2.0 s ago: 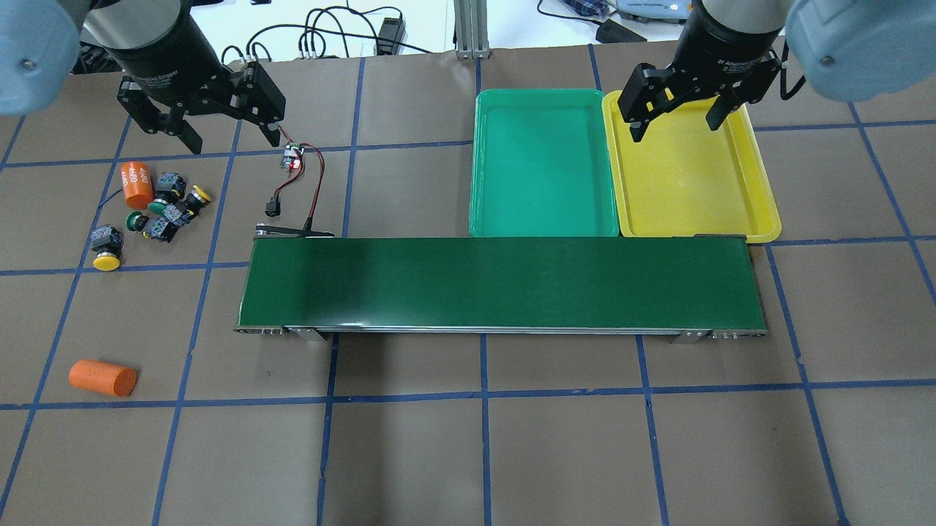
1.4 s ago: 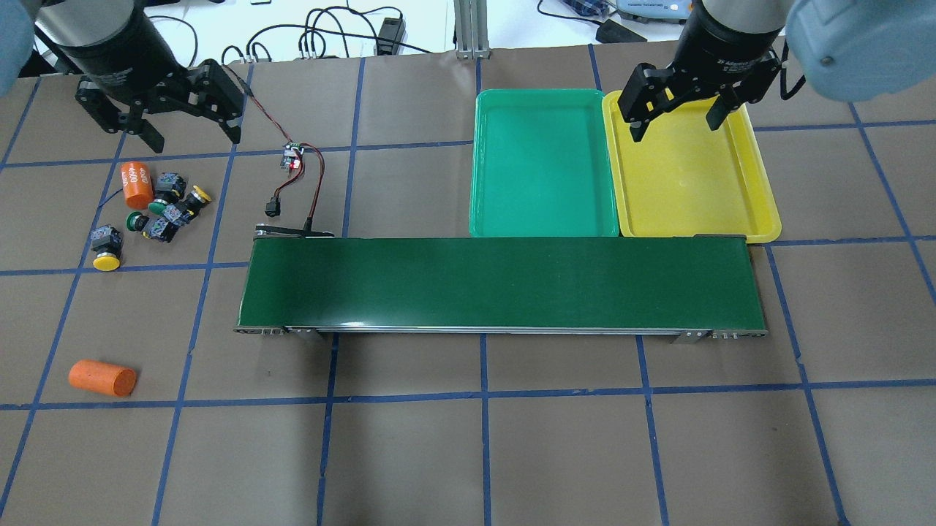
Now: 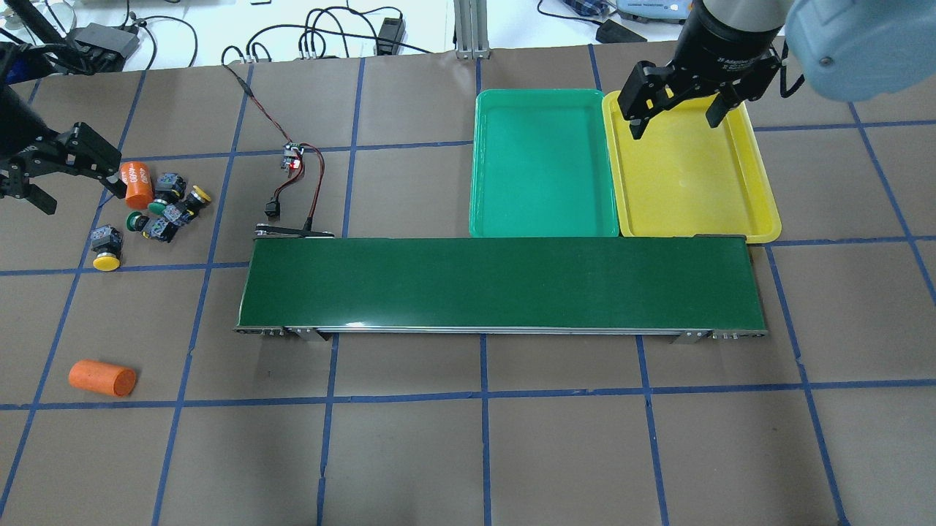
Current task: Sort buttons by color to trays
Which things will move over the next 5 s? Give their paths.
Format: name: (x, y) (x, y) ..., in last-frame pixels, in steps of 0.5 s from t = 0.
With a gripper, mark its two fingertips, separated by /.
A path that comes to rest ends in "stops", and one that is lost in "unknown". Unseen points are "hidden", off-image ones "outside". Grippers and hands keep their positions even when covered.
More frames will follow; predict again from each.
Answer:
plain orange cylinder: (102, 378) (102, 378) (102, 378) (102, 378) (102, 378) (102, 378) (102, 378) (102, 378) (115, 335) (130, 289) (224, 240)
robot's left gripper: (58, 209)/(123, 194) (57, 212)/(121, 195) (43, 232)/(110, 207) (18, 300)/(80, 264) (61, 354)/(112, 315) (58, 377)/(107, 336) (63, 388)/(111, 346) (81, 396)/(122, 359) (94, 382)/(118, 358) (117, 311)/(136, 286) (227, 236)/(240, 210)

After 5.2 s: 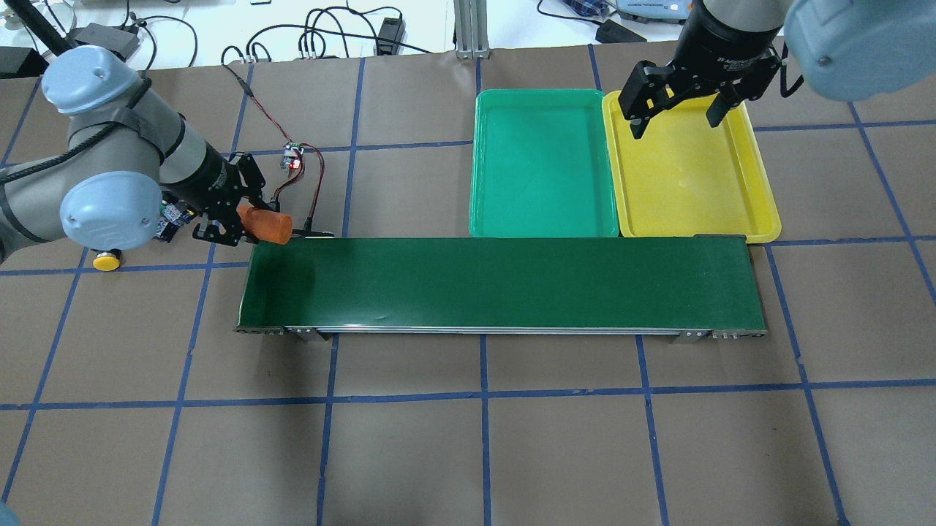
plain orange cylinder: (265, 224) (291, 255) (292, 269) (297, 274) (312, 273) (321, 273) (330, 273) (340, 273) (349, 273) (359, 273) (369, 273)
orange cylinder marked 4680: hidden hidden hidden hidden (136, 184) (136, 184) (136, 184) (136, 184) (140, 177) (152, 158) (174, 154)
robot's left gripper: (256, 240)/(268, 214) (282, 270)/(295, 245) (279, 288)/(294, 259) (217, 263)/(249, 218) (109, 176)/(157, 145) (99, 138)/(146, 124) (110, 165)/(155, 153) (109, 189)/(152, 176) (120, 198)/(144, 189) (116, 175)/(142, 163) (192, 166)/(218, 149)

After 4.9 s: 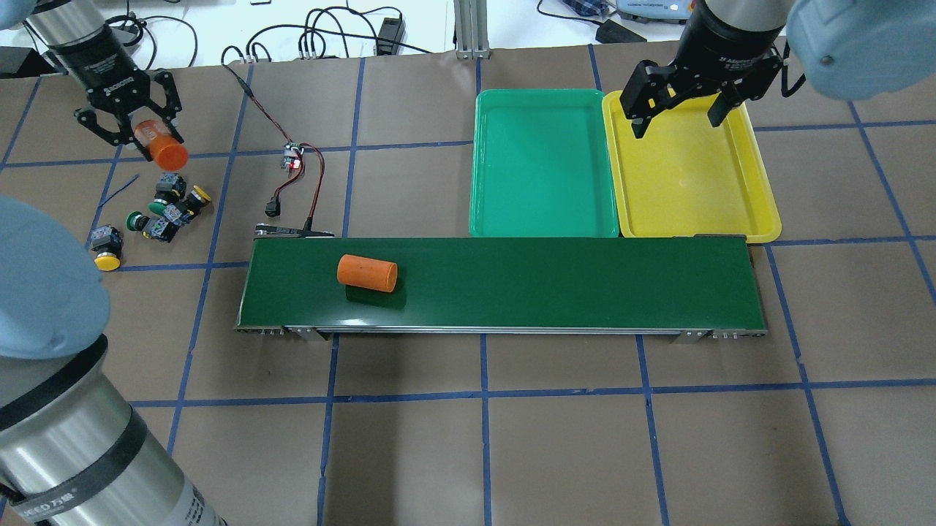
plain orange cylinder: (367, 273) (378, 273) (390, 273) (403, 273) (414, 273) (425, 273) (437, 275) (450, 275) (462, 275) (473, 275) (484, 275)
orange cylinder marked 4680: (161, 143) (226, 194) (278, 238) (307, 271) (323, 277) (335, 274) (350, 268) (360, 273) (370, 276) (380, 275) (392, 275)
robot's left gripper: (171, 161)/(198, 144) (236, 211)/(259, 193) (292, 257)/(307, 237) (305, 280)/(322, 258) (229, 233)/(270, 202) (146, 174)/(201, 159) (156, 177)/(198, 187) (178, 185)/(210, 207) (183, 189)/(215, 210) (189, 192)/(221, 212) (191, 193)/(218, 210)

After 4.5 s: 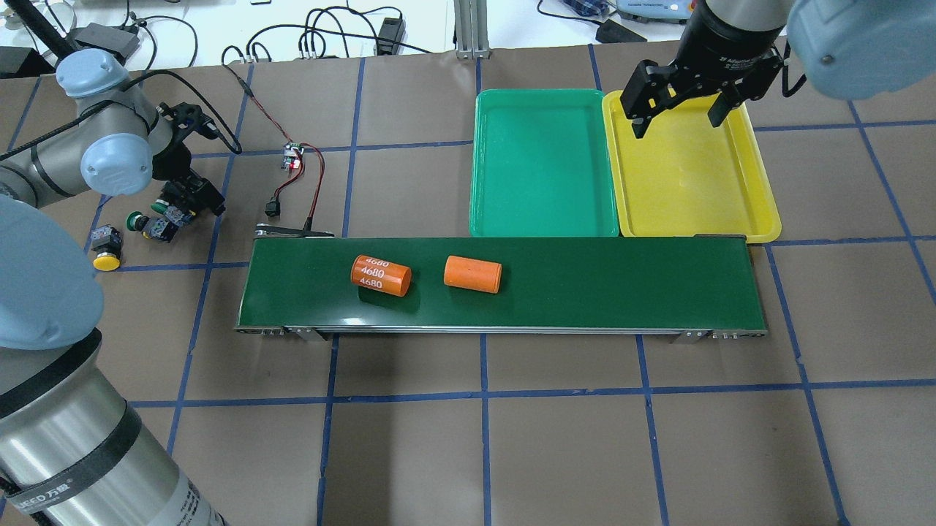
plain orange cylinder: (472, 275) (484, 275) (495, 275) (506, 275) (518, 275) (529, 275) (541, 275) (552, 276) (562, 276) (573, 276) (584, 276)
orange cylinder marked 4680: (380, 275) (392, 275) (403, 275) (414, 275) (426, 276) (437, 276) (447, 276) (457, 276) (468, 276) (478, 276) (489, 276)
yellow push button: (187, 206) (185, 207) (182, 208) (203, 223) (241, 247) (280, 272) (305, 276) (323, 270) (333, 270) (343, 270) (353, 270)
robot's left gripper: (189, 191)/(221, 212) (191, 193)/(218, 210) (191, 197)/(208, 208) (188, 199)/(201, 205) (235, 219)/(253, 218) (283, 264)/(302, 260) (306, 261)/(329, 259) (256, 230)/(308, 222) (172, 167)/(221, 163) (141, 178)/(184, 178) (149, 189)/(190, 189)

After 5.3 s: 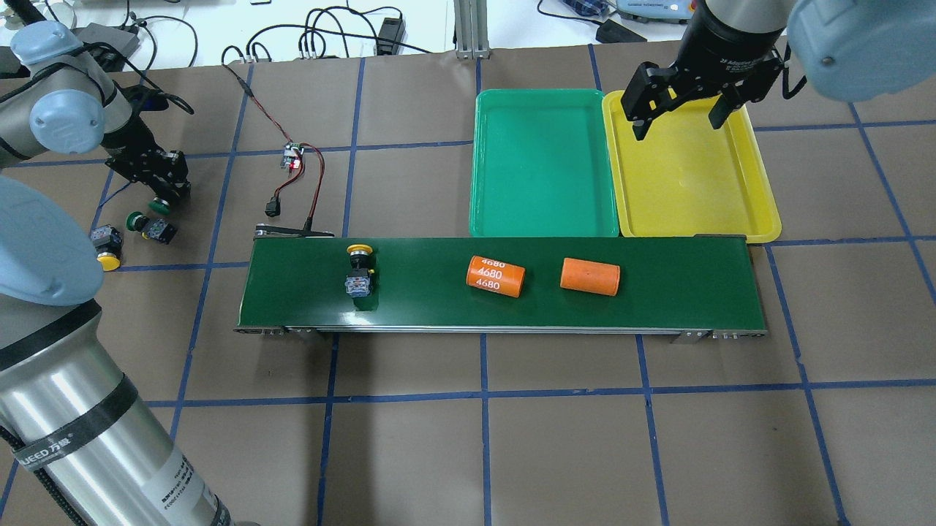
plain orange cylinder: (591, 276) (602, 276) (612, 277) (623, 277) (634, 276) (645, 276) (655, 276) (665, 276) (674, 276) (685, 276) (697, 276)
orange cylinder marked 4680: (496, 276) (506, 276) (516, 276) (528, 276) (539, 276) (549, 276) (559, 276) (568, 277) (578, 278) (590, 278) (602, 278)
yellow push button: (360, 270) (369, 270) (379, 270) (389, 270) (401, 270) (411, 270) (421, 270) (430, 270) (439, 270) (450, 270) (462, 270)
green push button: (167, 193) (190, 200) (253, 229) (296, 252) (308, 260) (318, 261) (328, 262) (336, 262) (345, 262) (356, 262) (368, 262)
robot's left gripper: (164, 194)/(185, 193) (187, 195)/(207, 193) (252, 225)/(275, 220) (295, 253)/(319, 248) (282, 251)/(320, 242) (166, 211)/(219, 202) (124, 211)/(171, 213) (115, 234)/(166, 222) (122, 241)/(168, 217) (133, 251)/(173, 225) (153, 242)/(172, 229)
robot's right gripper: (640, 133)/(710, 124) (640, 135)/(709, 125) (642, 134)/(712, 125) (625, 134)/(693, 129) (617, 195)/(681, 188) (633, 249)/(697, 238) (637, 261)/(697, 253) (633, 242)/(693, 241) (628, 241)/(688, 242) (607, 264)/(663, 263) (602, 273)/(657, 271)

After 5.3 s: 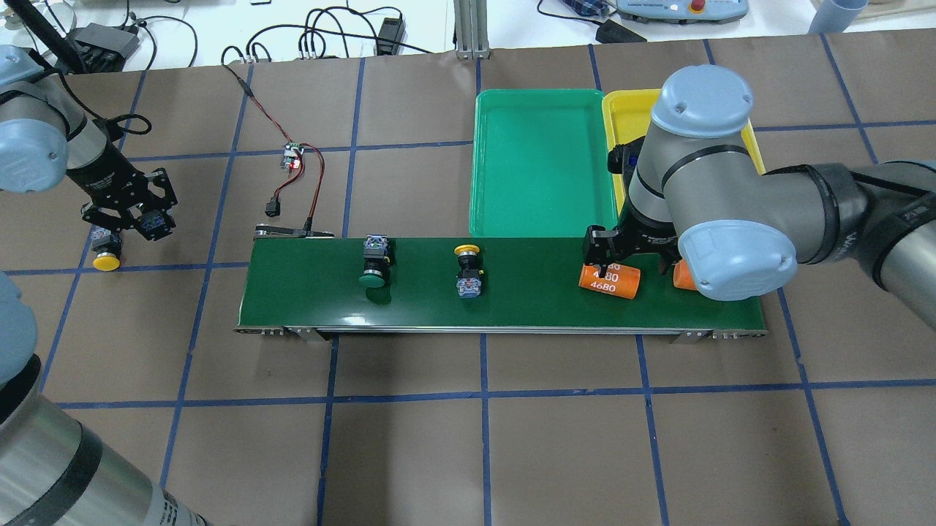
plain orange cylinder: (703, 276) (714, 276) (725, 276) (739, 276) (759, 279) (792, 309) (812, 331) stops
orange cylinder marked 4680: (610, 278) (621, 278) (631, 278) (644, 279) (654, 279) (665, 278) (676, 278) (688, 278) (698, 278) (708, 278) (712, 278)
yellow push button: (469, 270) (480, 270) (491, 270) (502, 270) (512, 270) (522, 270) (533, 270) (544, 270) (555, 270) (565, 270) (570, 270)
green push button: (374, 262) (385, 262) (396, 262) (407, 262) (417, 262) (426, 262) (437, 262) (448, 262) (458, 262) (468, 262) (474, 262)
green push button: (146, 218) (213, 232) (281, 246) (298, 254) (316, 254) (325, 255) (337, 256) (347, 256) (357, 256) (367, 256) (371, 256)
yellow push button: (105, 248) (105, 248) (105, 248) (105, 248) (105, 248) (105, 248) (105, 248) (105, 248) (110, 234) (139, 213) (181, 206)
robot's left gripper: (153, 237)/(174, 226) (216, 237)/(240, 231) (286, 257)/(310, 254) (289, 269)/(323, 266) (206, 231)/(262, 224) (108, 194)/(161, 183) (77, 223)/(125, 208) (85, 250)/(131, 234) (97, 245)/(119, 237) (131, 206)/(153, 200) (231, 212)/(252, 206)

